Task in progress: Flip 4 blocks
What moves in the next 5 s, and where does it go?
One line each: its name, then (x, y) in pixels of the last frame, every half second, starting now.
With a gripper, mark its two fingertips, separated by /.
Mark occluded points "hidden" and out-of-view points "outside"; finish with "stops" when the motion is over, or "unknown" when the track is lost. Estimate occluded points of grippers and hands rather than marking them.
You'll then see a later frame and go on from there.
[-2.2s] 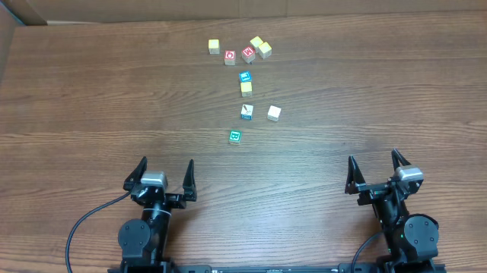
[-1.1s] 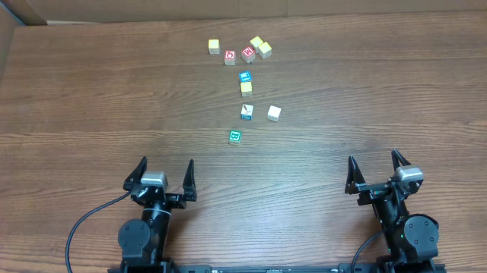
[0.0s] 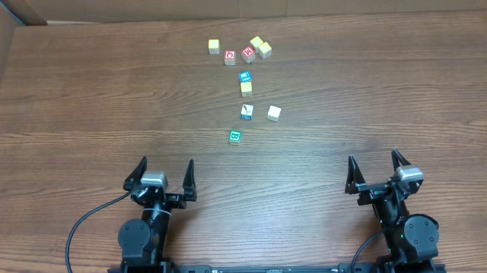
robot's left gripper: (147, 159)/(187, 161) (147, 159)/(187, 161) (147, 159)/(187, 161) (147, 159)/(187, 161) (142, 168)/(185, 171) (113, 152)/(171, 167) (127, 83)/(178, 89) (178, 89)/(191, 86) (188, 112)/(216, 106) (210, 116)/(235, 115) (210, 116)/(234, 115)
robot's right gripper: (351, 157)/(391, 151) (351, 157)/(391, 151) (351, 157)/(391, 151) (350, 158)/(390, 151) (350, 161)/(390, 152) (405, 171)/(462, 156) (384, 90)/(439, 82) (306, 82)/(329, 85) (270, 103)/(300, 108) (266, 105)/(291, 110) (270, 112)/(285, 116)

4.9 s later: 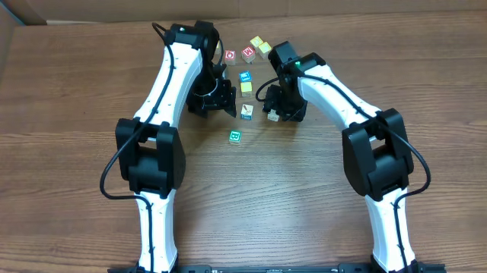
white picture block: (273, 114) (279, 118) (276, 128) (261, 156) (258, 167) (257, 173) (254, 172) stops
robot's left gripper: (209, 116)/(233, 115) (210, 115)/(234, 114) (201, 116)/(229, 114) (183, 114)/(212, 108) (174, 114)/(203, 107) (174, 115)/(204, 107) (197, 116)/(224, 114) (224, 133)/(244, 135) (227, 137)/(241, 139) (226, 137)/(240, 138) (228, 136)/(235, 136)
robot's right gripper: (269, 112)/(287, 117) (277, 118)/(286, 120) (284, 121)/(293, 123) (256, 158)/(265, 158) (257, 165)/(265, 165) (251, 164)/(273, 163) (278, 138)/(300, 141) (311, 120)/(332, 127) (314, 119)/(338, 126) (314, 111)/(348, 121) (321, 108)/(355, 119)

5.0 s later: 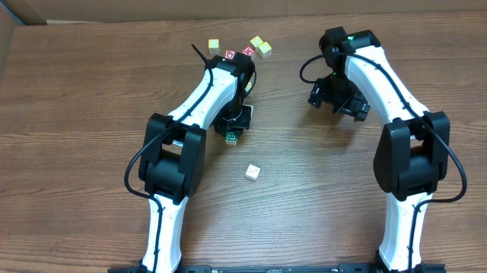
green letter B block: (231, 137) (232, 144) (240, 162) (239, 172) stops
robot's left gripper: (228, 136)/(235, 136) (230, 138)/(236, 139) (236, 162)/(242, 163) (236, 168)/(242, 169) (234, 173)/(243, 173) (221, 167)/(239, 166) (217, 166)/(217, 166) (219, 177)/(219, 177) (210, 174)/(210, 174) (219, 178)/(219, 178) (231, 177)/(231, 177)
robot's right gripper: (321, 108)/(355, 119) (323, 107)/(358, 118) (327, 109)/(362, 119) (327, 109)/(362, 119) (326, 109)/(361, 119) (324, 109)/(358, 119) (324, 138)/(324, 138) (295, 159)/(295, 159) (301, 142)/(301, 142) (292, 161)/(292, 161) (279, 170)/(279, 170)

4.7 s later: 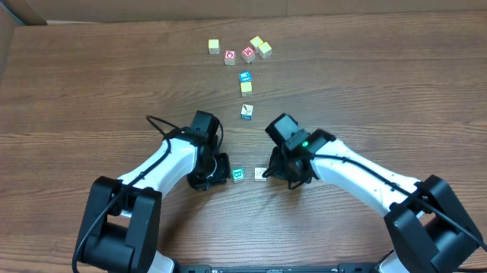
robot's left gripper: (222, 182)/(222, 182) (232, 177)/(232, 177) (232, 174)/(232, 174) (234, 172)/(234, 172) (235, 172)/(235, 172) (235, 172)/(235, 172) (217, 138)/(217, 138) (195, 138)/(197, 138) stops
robot's right gripper: (282, 172)/(282, 172) (272, 171)/(272, 171) (266, 172)/(266, 172) (267, 170)/(267, 170) (265, 172)/(266, 172) (273, 173)/(273, 173) (251, 177)/(251, 177) (242, 198)/(242, 198) (246, 189)/(246, 189) (248, 185)/(248, 185) (247, 183)/(248, 183)

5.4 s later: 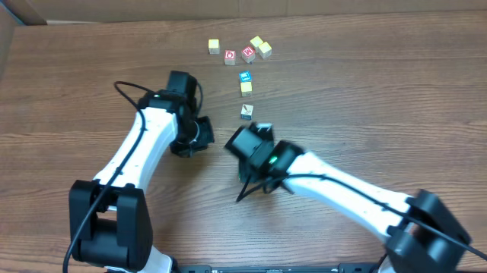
robot's left gripper: (204, 147)/(204, 147) (222, 159)/(222, 159) (224, 166)/(224, 166) (233, 171)/(233, 171) (234, 171)/(234, 171) (233, 171)/(233, 171) (221, 160)/(221, 160) (155, 139)/(188, 124) (146, 138)/(179, 122) stops
robot's right gripper: (257, 168)/(257, 168) (271, 169)/(271, 170) (268, 171)/(268, 171) (267, 170)/(267, 170) (263, 167)/(263, 167) (266, 166)/(268, 167) (268, 160)/(281, 161) (256, 108)/(279, 112) (245, 103)/(269, 106) (240, 110)/(260, 112) (250, 106)/(258, 106)

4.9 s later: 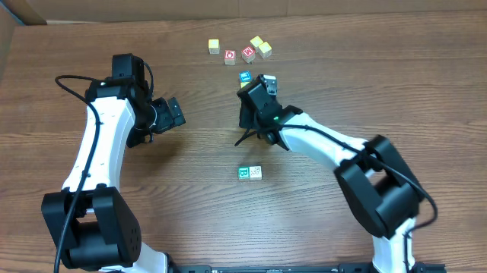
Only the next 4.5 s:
robot's right gripper: (249, 110)/(258, 110) (273, 128)/(282, 129) (273, 166)/(282, 167) (266, 168)/(288, 170) (276, 165)/(283, 166) (279, 167)/(285, 168) (282, 168)/(282, 168) (277, 172)/(277, 172) (277, 172)/(277, 172) (275, 145)/(275, 145)

